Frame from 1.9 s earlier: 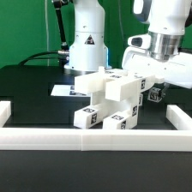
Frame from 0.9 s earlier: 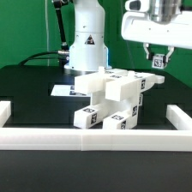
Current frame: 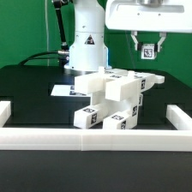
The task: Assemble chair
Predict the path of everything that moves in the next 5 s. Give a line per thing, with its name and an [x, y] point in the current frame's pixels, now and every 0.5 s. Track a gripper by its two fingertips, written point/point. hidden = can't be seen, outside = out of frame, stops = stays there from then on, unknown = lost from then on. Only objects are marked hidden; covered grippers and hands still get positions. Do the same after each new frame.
white cube nut with tags: [148, 52] [145, 48] [142, 48] [140, 48] [132, 53] [132, 56] [132, 58] [132, 61] [131, 64] stops
gripper: [141, 49]/[154, 50] [139, 46]/[152, 46] [133, 45]/[148, 45] [132, 45]/[147, 46] [125, 50]/[140, 50] [125, 53]/[140, 54] [124, 58]/[139, 59] [124, 59]/[139, 60] [124, 61]/[139, 62] stops

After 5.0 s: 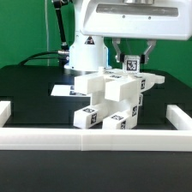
white cube nut with tags: [132, 64] [132, 65] [132, 66] [130, 67] [131, 68] [132, 68] [133, 68] [135, 69] [139, 69] [141, 70] [141, 70]
white chair assembly: [115, 97] [114, 97] [114, 97] [113, 97] [114, 98] [115, 98] [116, 98] [118, 98] [120, 99] [122, 99] [122, 99]
gripper: [124, 62]/[139, 62] [124, 62]/[139, 62] [124, 64]/[139, 64] [123, 65]/[138, 66] [123, 65]/[138, 66] [123, 65]/[138, 66] [124, 65]/[138, 66] [127, 64]/[138, 66] [131, 65]/[140, 67] [131, 64]/[143, 68] [129, 64]/[155, 68]

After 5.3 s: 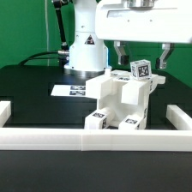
white cube nut with tags: [141, 70] [141, 70] [141, 70] [141, 70] [141, 70] [142, 70] [143, 70] [146, 71] [149, 71] [152, 71] [155, 71]
white chair assembly: [122, 99] [122, 99] [122, 99] [122, 99] [123, 99] [124, 99] [125, 100] [126, 100] [129, 100] [132, 100] [134, 100]
gripper: [127, 64]/[158, 67] [124, 65]/[159, 67] [125, 65]/[158, 66] [133, 66]/[149, 66] [133, 65]/[149, 66] [134, 65]/[149, 66] [136, 65]/[148, 66] [139, 65]/[148, 67] [143, 65]/[148, 67] [148, 66]/[150, 67] [153, 66]/[151, 68]

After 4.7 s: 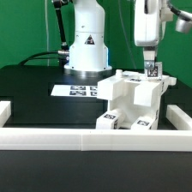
white cube nut with tags: [153, 71] [156, 72] [156, 72] [156, 72] [156, 72] [156, 72] [152, 72] [152, 72] [153, 71] [155, 71] [157, 72]
gripper: [151, 66]/[150, 68] [153, 65]/[152, 68] [153, 64]/[165, 68] [147, 66]/[171, 69] [140, 68]/[172, 70] [136, 68]/[169, 70] [145, 69]/[160, 70] [147, 69]/[160, 70] [149, 68]/[160, 70] [152, 68]/[159, 70] [157, 68]/[160, 71]

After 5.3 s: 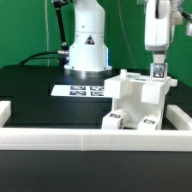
white cube nut with tags: [159, 72] [163, 72] [168, 72] [168, 73] [168, 73] [168, 73] [167, 73] [167, 73] [167, 73] [169, 73] [171, 74]
white chair assembly: [138, 100] [142, 100] [147, 101] [147, 102] stops
gripper: [160, 68]/[160, 71] [166, 68]/[164, 71] [171, 68]/[169, 71] [169, 68]/[172, 74] [163, 68]/[181, 72] [155, 69]/[183, 72] [151, 69]/[185, 71] [160, 70]/[175, 71] [161, 69]/[174, 71] [163, 69]/[173, 71] [166, 69]/[172, 72]

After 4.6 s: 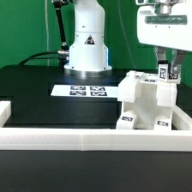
white cube nut with tags: [169, 73] [171, 74] [173, 74] [176, 74] [174, 73] [172, 73] [172, 73] [172, 73] [172, 73] [173, 74] [174, 74]
white chair assembly: [148, 101] [149, 101] [151, 102] [154, 101] [153, 101] stops
gripper: [164, 69]/[173, 72] [167, 69]/[172, 72] [171, 69]/[172, 72] [176, 69]/[175, 72] [177, 69]/[176, 72] [169, 67]/[181, 73] [165, 67]/[186, 72] [159, 68]/[187, 72] [167, 69]/[179, 71] [168, 69]/[178, 71] [171, 68]/[176, 71]

